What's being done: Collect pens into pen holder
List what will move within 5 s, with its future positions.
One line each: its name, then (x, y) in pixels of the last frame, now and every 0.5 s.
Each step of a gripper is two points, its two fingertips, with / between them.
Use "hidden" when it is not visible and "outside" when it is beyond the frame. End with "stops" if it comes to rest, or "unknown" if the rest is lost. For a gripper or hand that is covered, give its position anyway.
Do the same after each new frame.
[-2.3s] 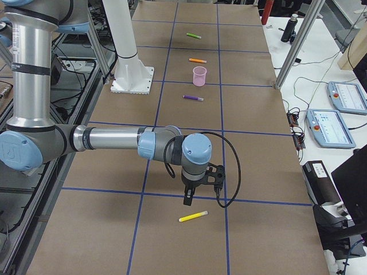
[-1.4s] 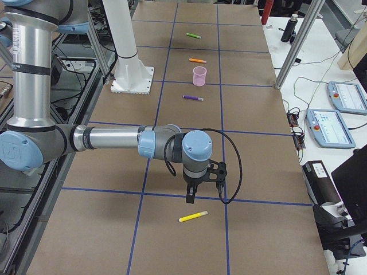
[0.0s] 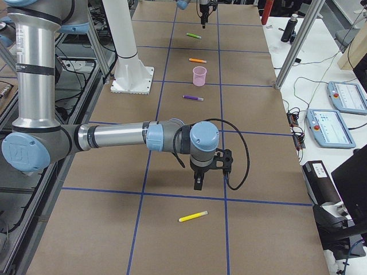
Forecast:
green pen: (194, 36) (194, 36) (194, 36) (194, 36) (194, 36) (194, 36) (194, 36) (194, 34) (195, 32) (206, 30) (218, 28)
robot's left gripper: (204, 25)/(202, 31) (202, 34)/(199, 39) (200, 36)/(196, 41) (197, 36)/(194, 40) (196, 37)/(193, 41) (195, 38)/(193, 41) (194, 39)/(193, 41) (192, 38)/(192, 39) (196, 36)/(195, 37) (209, 34)/(209, 35) (224, 31)/(224, 32)
robot's right gripper: (200, 164)/(198, 185) (200, 164)/(198, 184) (200, 163)/(198, 184) (200, 164)/(198, 184) (200, 164)/(198, 185) (200, 164)/(198, 185) (200, 164)/(198, 185) (200, 164)/(198, 185) (205, 158)/(206, 179) (207, 172)/(209, 193) (204, 189)/(207, 209)

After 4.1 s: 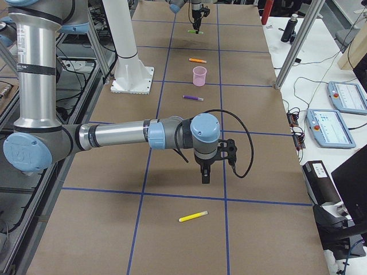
yellow pen: (193, 216) (193, 216) (193, 216) (193, 216) (193, 216) (193, 216) (193, 216) (193, 216) (193, 216) (195, 213) (198, 208)
green pen: (196, 32) (208, 30) (221, 27) (230, 26) (231, 27) (232, 28) (232, 28) (232, 28) (232, 28) (231, 29) (230, 30)
robot's left gripper: (197, 36)/(197, 36) (212, 34)/(212, 35) (226, 31)/(226, 31) (232, 30)/(232, 31) stops
robot's right gripper: (207, 158)/(209, 178) (206, 177)/(209, 197) (204, 189)/(207, 209) (205, 195)/(209, 214) (203, 201)/(209, 219) (201, 203)/(207, 220) (201, 204)/(205, 217) (200, 205)/(204, 217) (198, 207)/(202, 218) (198, 211)/(200, 216) (202, 207)/(203, 210)

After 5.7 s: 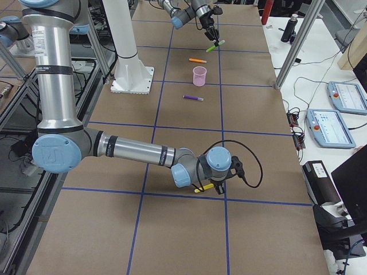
yellow pen: (208, 187) (212, 177) (217, 167) (221, 161) (222, 159) (225, 151) (229, 139) (230, 126) (227, 112) (225, 97) (221, 88)
green pen: (216, 46) (212, 53) (209, 61) (206, 65) (203, 67) (202, 70) (200, 73) (200, 74) hidden hidden hidden
robot's left gripper: (217, 49)/(216, 49) (213, 61)/(211, 61) (210, 66)/(208, 67) (205, 68)/(204, 69) (203, 70)/(201, 71) (203, 71)/(200, 72) (205, 67)/(198, 69) (210, 53)/(204, 57) (210, 46)/(206, 51) (207, 51)/(205, 57) (203, 56)/(201, 62)
robot's right gripper: (215, 183)/(216, 186) (220, 169)/(222, 172) (226, 159)/(227, 162) (227, 156)/(228, 159) (229, 153)/(230, 156) (229, 152)/(231, 154) (232, 139)/(234, 141) (237, 119)/(240, 121) (236, 102)/(238, 104) (230, 90)/(232, 92) (225, 82)/(226, 84)

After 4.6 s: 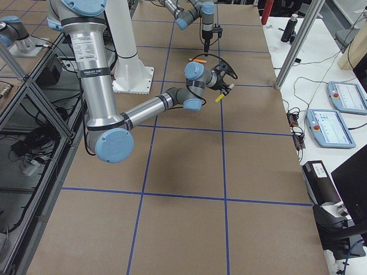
yellow pen: (225, 93) (220, 85) (215, 77) (211, 70) (211, 65) (210, 59) (210, 59) (210, 59) (209, 60) (207, 62) (205, 64)
robot's left gripper: (206, 52)/(204, 58) (202, 57)/(200, 63) (200, 59)/(199, 64) (199, 60)/(198, 65) (199, 60)/(198, 65) (199, 61)/(198, 65) (199, 62)/(198, 66) (198, 63)/(198, 65) (198, 63)/(198, 64) (199, 59)/(199, 60) (201, 58)/(201, 59)
robot's right gripper: (229, 88)/(230, 91) (224, 80)/(225, 81) (219, 73)/(220, 75) (213, 66)/(214, 67) (208, 59)/(210, 61) (212, 54)/(214, 55) (213, 54)/(214, 56) (213, 54)/(214, 56) (213, 54)/(214, 56) (210, 56)/(211, 57) (208, 59)/(209, 61)

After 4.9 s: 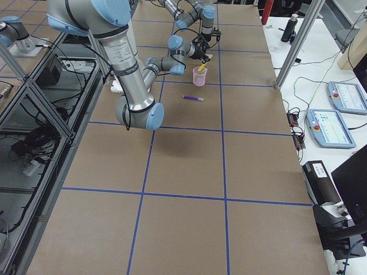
yellow pen: (205, 63) (202, 70) (200, 74) (200, 74) (200, 74) hidden hidden hidden hidden hidden hidden
orange pen: hidden hidden (204, 53) (209, 48) (215, 43) (218, 42) (221, 41) stops
robot's left gripper: (201, 58)/(201, 59) (201, 57)/(201, 59) (203, 56)/(203, 57) (211, 50)/(211, 51) (215, 46)/(215, 47) (218, 44)/(218, 46) (222, 43)/(221, 44) stops
robot's right gripper: (208, 58)/(209, 60) (206, 61)/(207, 63) (203, 57)/(208, 65) (203, 57)/(208, 67) (210, 67)/(211, 78) (209, 78)/(206, 88) (206, 88)/(202, 97) (203, 91)/(200, 100) (201, 93)/(199, 102) (200, 95)/(198, 102) (200, 96)/(198, 102)

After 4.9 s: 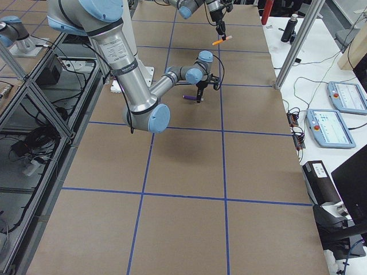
purple pen: (193, 98) (193, 98) (193, 98) (196, 96) (200, 94) (204, 91) (207, 88) (208, 87) (209, 86) (210, 84) (211, 79)
robot's left gripper: (223, 43)/(222, 44) (223, 43)/(222, 44) (223, 43)/(223, 43) (223, 43)/(223, 43) (224, 42)/(223, 43) (222, 44)/(221, 44) (217, 55)/(216, 56) (209, 62)/(208, 62) (205, 66)/(204, 67) (203, 69)/(201, 70) (203, 69)/(200, 70)
robot's right gripper: (200, 96)/(198, 102) (199, 97)/(198, 102) (198, 98)/(197, 102) (198, 99)/(198, 101) (205, 94)/(205, 96) (210, 92)/(210, 94) (212, 88)/(211, 90) (213, 87)/(213, 89) (214, 87)/(213, 89) stops

